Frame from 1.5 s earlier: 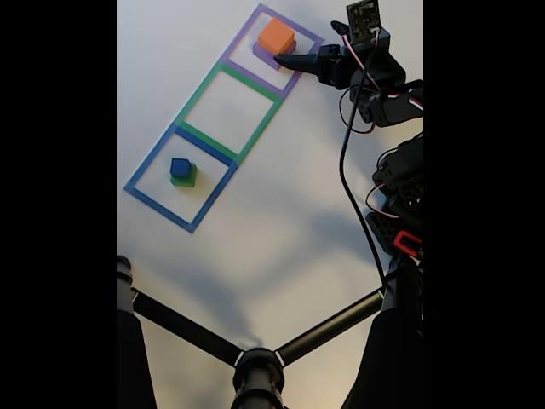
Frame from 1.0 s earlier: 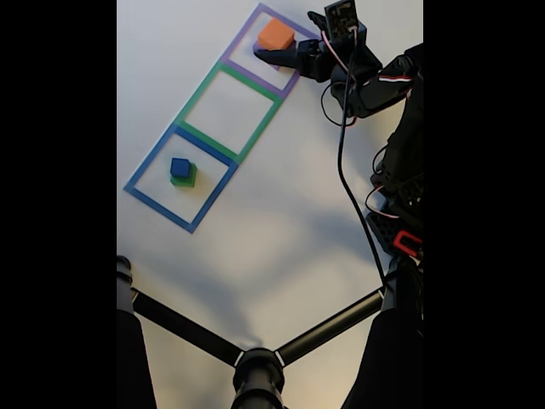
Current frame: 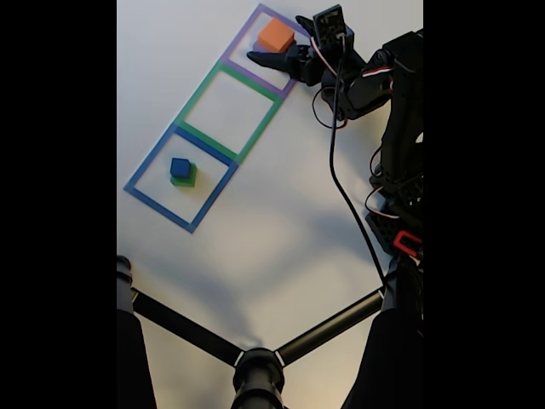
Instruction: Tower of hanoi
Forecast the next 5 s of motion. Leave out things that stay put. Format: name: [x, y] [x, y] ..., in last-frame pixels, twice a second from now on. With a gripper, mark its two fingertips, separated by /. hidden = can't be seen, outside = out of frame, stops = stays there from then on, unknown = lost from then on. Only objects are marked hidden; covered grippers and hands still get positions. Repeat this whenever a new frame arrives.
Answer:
orange cube: [276, 38] [276, 37] [277, 37] [279, 35] [280, 35] [280, 37] [269, 18] [280, 17] [293, 58] [267, 88] [251, 98]
black robot gripper: [247, 55]/[296, 17] [250, 48]/[293, 18] [253, 42]/[290, 18] [256, 37]/[287, 19] [259, 35]/[286, 19] [260, 37]/[287, 20] [247, 20]/[275, 3] [259, 20]/[285, 4] [272, 68]/[294, 45] [246, 99]/[268, 72] [231, 107]/[252, 81]

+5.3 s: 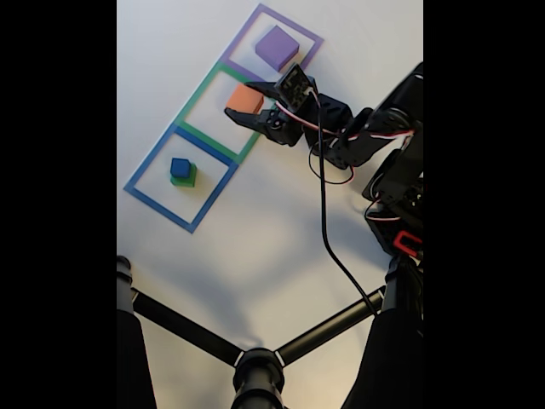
orange cube: [244, 101] [240, 103] [236, 104] stops
black robot gripper: [225, 110]/[244, 84] [221, 111]/[240, 85] [216, 112]/[236, 86] [213, 117]/[234, 87] [210, 117]/[234, 82] [230, 94]/[243, 72] [251, 101]/[259, 82] [263, 137]/[274, 104] [267, 168]/[280, 123] [238, 183]/[250, 126] [216, 191]/[229, 126]

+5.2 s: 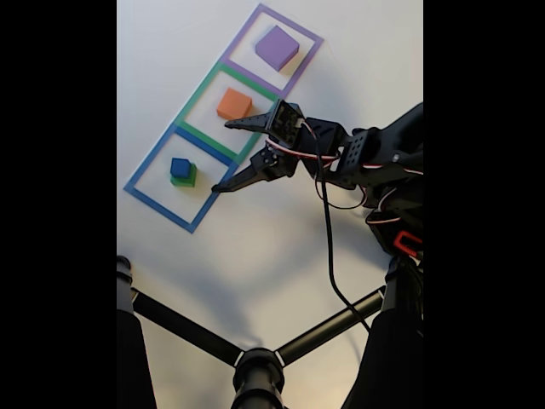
small blue cube: [181, 168] [181, 168] [181, 168] [181, 168] [181, 168] [181, 165] [180, 161] [170, 149] hidden hidden hidden
black robot gripper: [212, 189]/[225, 124] [190, 193]/[200, 130] [180, 203]/[186, 140] [173, 196]/[181, 145] [171, 184]/[179, 146] [172, 174]/[180, 148] [171, 169]/[178, 149] [163, 159]/[170, 138] [202, 116]/[212, 98] [277, 55]/[289, 43] [337, 5]/[351, 0]

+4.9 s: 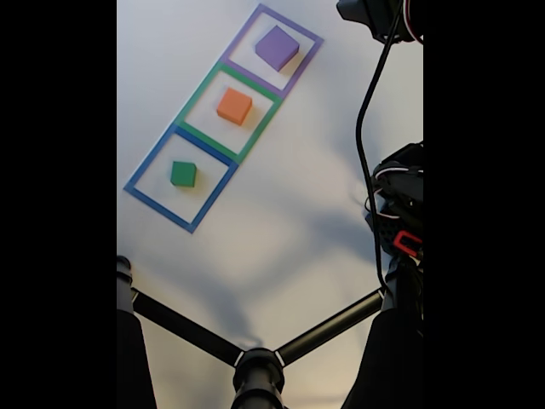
small blue cube: hidden hidden [313, 23] [293, 31] [283, 30] [283, 32] stops
black robot gripper: [337, 6]/[351, 0] [334, 1]/[349, 0] [301, 28]/[321, 16] [282, 35]/[300, 23] [272, 33]/[290, 22] [271, 34]/[289, 22] [263, 31]/[288, 15] [256, 28]/[288, 9] [261, 11]/[288, 1] [298, 37]/[306, 25] [306, 91]/[313, 76]

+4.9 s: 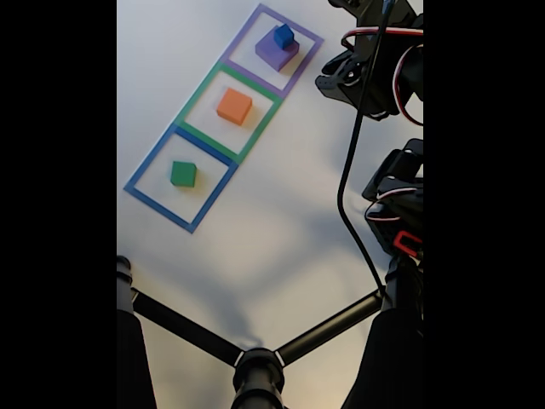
black robot gripper: [316, 82]/[322, 70] [268, 130]/[280, 99] [228, 170]/[244, 124] [218, 180]/[232, 130] [210, 187]/[223, 133] [205, 192]/[216, 138] [193, 197]/[203, 143] [187, 204]/[195, 150] [183, 203]/[190, 151] [180, 196]/[187, 152] [178, 187]/[186, 153]

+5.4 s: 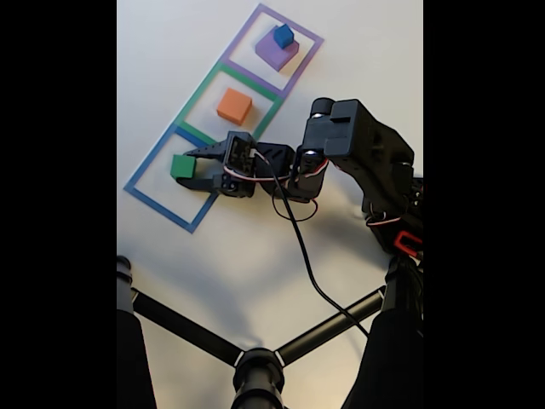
green cube: [183, 167] [178, 164] [175, 144] [214, 105] [299, 65] [300, 77] [252, 89] [241, 94] [239, 96] stops
black robot gripper: [176, 180]/[184, 154] [171, 177]/[180, 151] [167, 159]/[179, 130] [205, 122]/[220, 93] [287, 84]/[305, 58] [288, 95]/[305, 69] [242, 103]/[261, 80] [230, 107]/[249, 82] [228, 108]/[246, 84] stops

